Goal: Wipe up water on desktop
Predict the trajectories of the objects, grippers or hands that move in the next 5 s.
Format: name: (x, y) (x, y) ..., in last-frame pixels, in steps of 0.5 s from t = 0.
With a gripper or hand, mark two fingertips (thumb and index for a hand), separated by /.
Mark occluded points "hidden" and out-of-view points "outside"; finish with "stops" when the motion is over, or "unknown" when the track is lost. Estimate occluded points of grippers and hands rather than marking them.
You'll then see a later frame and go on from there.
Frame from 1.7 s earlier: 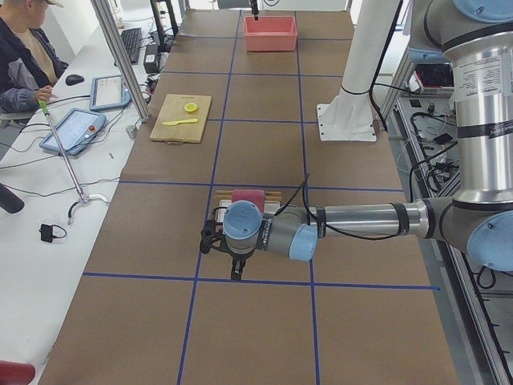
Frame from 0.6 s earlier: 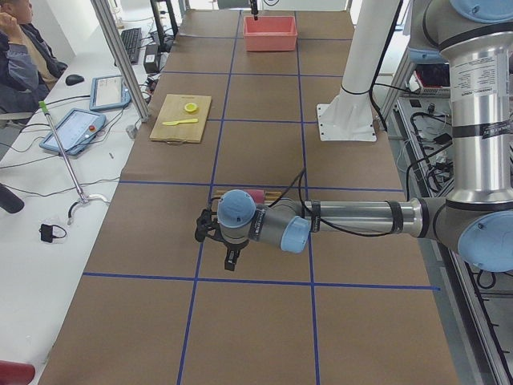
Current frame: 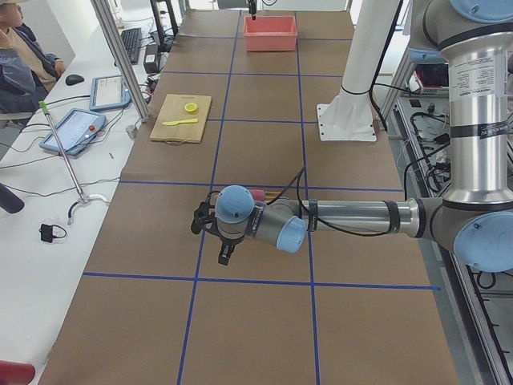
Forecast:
hand on the left: (2, 30)/(5, 29) outside outside outside outside outside (50, 73)/(57, 75) (52, 75)/(59, 77) (54, 77)/(61, 80) stops
hand on the right: (59, 69)/(63, 73) (77, 44)/(82, 47) (95, 19)/(101, 22) (96, 20)/(101, 23) (96, 22)/(102, 24) (90, 18)/(93, 13) (82, 18)/(82, 9) (67, 25)/(66, 16) (51, 32)/(50, 23) (43, 35)/(42, 26) (43, 34)/(41, 25)
robot's left gripper: (226, 256)/(236, 230) (221, 244)/(232, 218) (222, 240)/(230, 214) (219, 237)/(227, 213) (221, 244)/(229, 217) (216, 245)/(223, 218) (215, 254)/(222, 228) (220, 249)/(226, 223) (231, 217)/(234, 193) (241, 203)/(243, 182) (243, 211)/(246, 189)

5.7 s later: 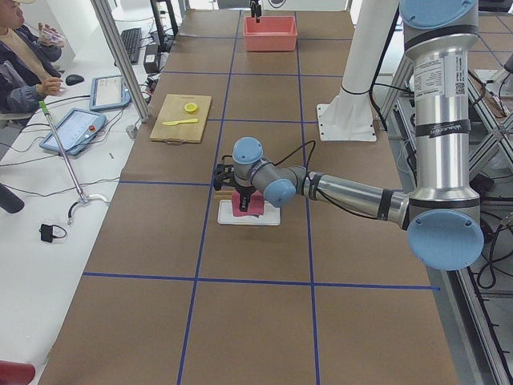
pink cloth: (248, 202) (248, 202) (247, 192) (246, 174) (241, 119) (240, 90) (236, 81) (236, 79) (237, 78) stops
hand on the right: (43, 33)/(41, 24) (43, 32)/(41, 23) (44, 33)/(41, 24) (44, 35)/(42, 26) (70, 30)/(71, 18) (94, 18)/(96, 12) (97, 19)/(101, 17) (89, 32)/(93, 32) (78, 48)/(81, 50) (67, 64)/(69, 68) outside
robot's left gripper: (244, 211)/(247, 192) (246, 202)/(247, 196) (248, 191)/(248, 190) (246, 167)/(246, 166) (237, 107)/(236, 106) (239, 79)/(239, 78) (236, 71)/(235, 70) (231, 67)/(231, 67) (232, 68)/(231, 68) (235, 67)/(235, 66) (239, 65)/(238, 64)
robot's right gripper: (260, 23)/(255, 18) (261, 23)/(256, 18) (261, 23)/(257, 18) (260, 23)/(255, 18) (259, 25)/(252, 22) (256, 35)/(246, 34) (254, 51)/(242, 51) (259, 71)/(247, 69) (258, 73)/(246, 70) (254, 72)/(242, 68) (253, 73)/(243, 69)

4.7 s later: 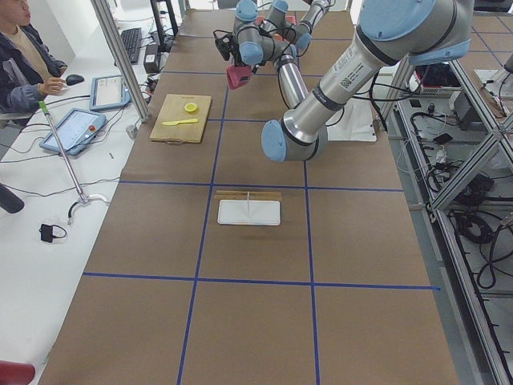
pink cloth: (238, 76) (241, 77) (243, 77) (252, 87) (263, 95) (268, 97) hidden hidden hidden (265, 73) (266, 78)
robot's left gripper: (237, 66)/(237, 65) (239, 64)/(239, 64) (240, 66)/(237, 61) (239, 71)/(231, 53) (234, 80)/(227, 60) (234, 81)/(227, 61) (234, 82)/(227, 63) (231, 100)/(226, 80) (219, 121)/(216, 99) (213, 138)/(211, 116) (211, 161)/(212, 138)
robot's right gripper: (254, 73)/(242, 68) (252, 73)/(244, 70) (249, 71)/(248, 71) (255, 81)/(254, 81) (267, 94)/(267, 94) (271, 80)/(271, 80) (271, 66)/(271, 65) (271, 85)/(271, 84) (273, 102)/(273, 101) (266, 82)/(266, 81) (267, 69)/(267, 69)

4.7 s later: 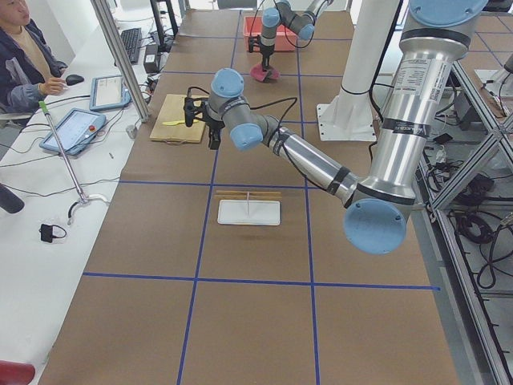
pink cloth: (265, 73) (267, 81) (268, 84) (269, 81) (265, 47) (265, 26) (265, 14) (266, 23) (266, 32) stops
robot's left gripper: (211, 145)/(210, 122) (211, 168)/(213, 145) (209, 177)/(211, 153) (207, 179)/(209, 155) (204, 185)/(208, 162) (204, 201)/(209, 177) (210, 211)/(215, 187) (222, 228)/(225, 203) (234, 243)/(240, 217) (233, 265)/(239, 238) (233, 277)/(238, 249)
robot's right gripper: (266, 73)/(266, 72) (268, 78)/(268, 77) (276, 98)/(276, 97) (270, 79)/(270, 78) (266, 44)/(266, 43) (265, 15)/(265, 14) (269, 11)/(269, 9) (271, 14)/(269, 7) (270, 14)/(268, 7) stops

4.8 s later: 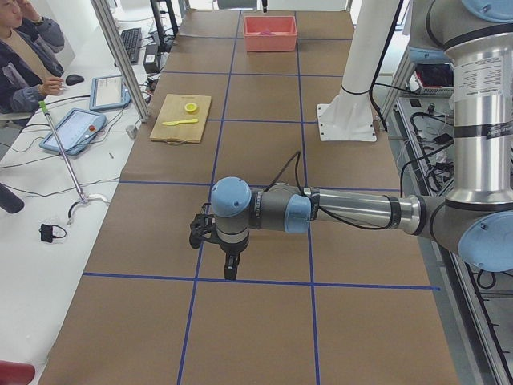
hand on the left: (58, 78)/(64, 81) (58, 78)/(64, 81) (58, 78)/(64, 81) (58, 78)/(64, 81) (58, 78)/(64, 81) (58, 78)/(64, 81) (58, 78)/(64, 81) (58, 78)/(64, 81) (57, 78)/(64, 81) (51, 87)/(58, 89) (44, 97)/(53, 98)
robot's left gripper: (233, 274)/(238, 246) (232, 281)/(237, 252) (230, 278)/(236, 249) (223, 271)/(230, 243) (223, 261)/(230, 233) (220, 257)/(228, 229) (219, 251)/(228, 224) (223, 251)/(231, 224) (219, 256)/(227, 228) (220, 253)/(228, 226) (224, 262)/(231, 234)

